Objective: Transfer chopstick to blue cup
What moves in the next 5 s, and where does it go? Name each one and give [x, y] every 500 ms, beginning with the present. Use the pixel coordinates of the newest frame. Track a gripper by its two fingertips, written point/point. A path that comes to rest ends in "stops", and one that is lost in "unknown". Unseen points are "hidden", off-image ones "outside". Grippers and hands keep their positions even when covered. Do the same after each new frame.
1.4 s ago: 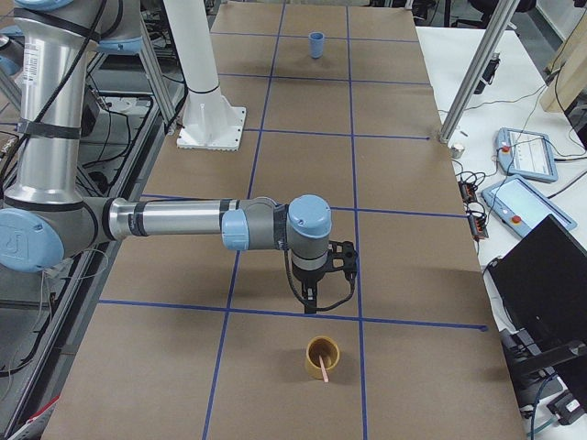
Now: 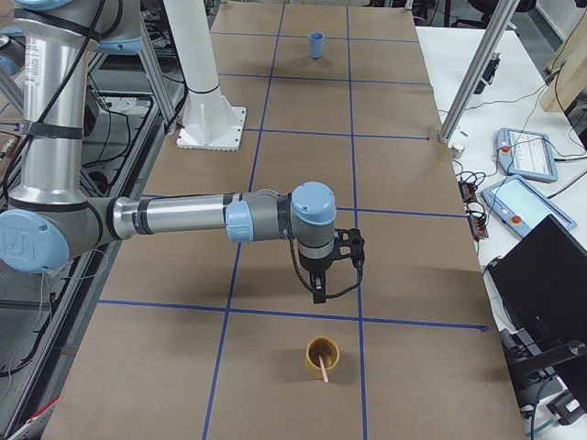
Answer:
blue cup: [316, 45] [316, 45] [316, 45] [316, 45] [316, 45] [316, 45] [316, 45] [317, 45] [319, 48] [323, 74] [318, 94]
robot's left gripper: outside outside [330, 1]/[325, 7] [322, 24]/[319, 31] [321, 34]/[317, 41] [319, 35]/[314, 42] [319, 38]/[314, 44] [318, 43]/[317, 43] [319, 43]/[318, 43] [324, 70]/[324, 70] [315, 98]/[315, 99]
robot's right gripper: [317, 268]/[320, 299] [321, 244]/[329, 275] [327, 225]/[334, 253] [321, 235]/[326, 263] [316, 241]/[320, 269] [316, 241]/[319, 270] [316, 241]/[320, 270] [316, 242]/[319, 270] [316, 243]/[319, 272] [315, 245]/[318, 273] [314, 249]/[317, 277]

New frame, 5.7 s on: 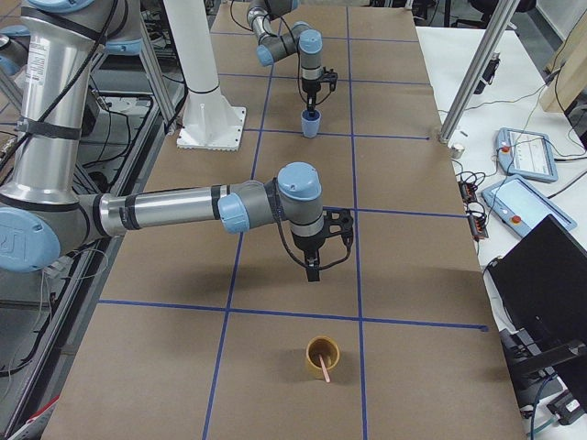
robot's left gripper: [312, 117]/[312, 118] [318, 101]/[316, 108] [339, 57]/[331, 66] [351, 22]/[340, 31] [349, 9]/[338, 17] [348, 4]/[337, 12] stops
robot's right gripper: [314, 250]/[316, 279] [317, 248]/[319, 277] [314, 273]/[317, 306] [301, 313]/[301, 352] [306, 342]/[298, 384] [315, 365]/[301, 406] [329, 356]/[315, 393] [346, 356]/[333, 388] [345, 356]/[336, 379] [343, 365]/[341, 370] [346, 360]/[340, 376]

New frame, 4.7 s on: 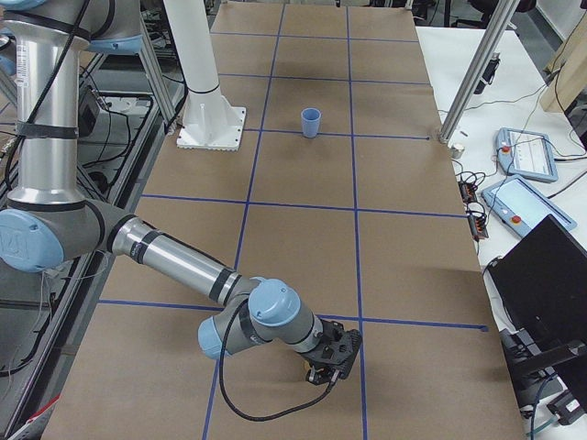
pink chopstick: hidden hidden hidden hidden hidden hidden [335, 318] [339, 250] [342, 184] [341, 125] [337, 98]
robot's left gripper: [348, 3]/[337, 12] [348, 3]/[337, 12] [348, 3]/[337, 12] [348, 3]/[337, 12] [348, 4]/[337, 12] [347, 4]/[337, 12] outside/[340, 2] outside outside outside outside
robot's right gripper: [345, 362]/[340, 373] [348, 360]/[340, 378] [350, 365]/[343, 381] [353, 365]/[351, 369] [359, 349]/[358, 353] [357, 360]/[355, 364] [371, 326]/[369, 331] [382, 266]/[381, 269] [369, 173]/[369, 176] [363, 120]/[362, 123] [347, 98]/[345, 100]

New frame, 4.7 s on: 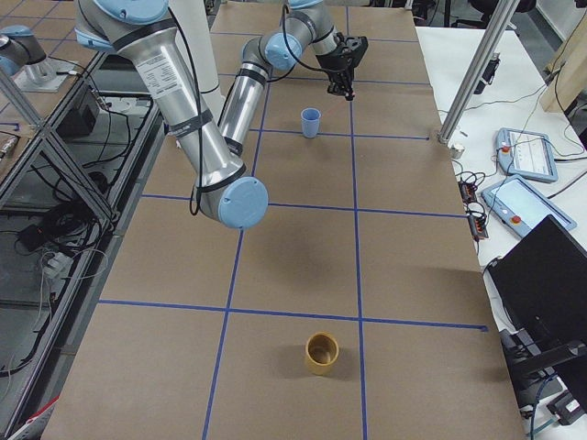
pink chopstick: [341, 96] [332, 99] [324, 102] [319, 107] [318, 113] hidden hidden hidden hidden [318, 115] [318, 115]
robot's right gripper: [355, 103]/[354, 106] [344, 94]/[343, 95] [339, 88]/[338, 89] [332, 99]/[331, 100] [330, 100]/[324, 106] [340, 86]/[329, 99] [368, 104]/[363, 119] [378, 159]/[382, 179] [348, 232]/[352, 259] [303, 282]/[301, 314] [292, 296]/[289, 328]

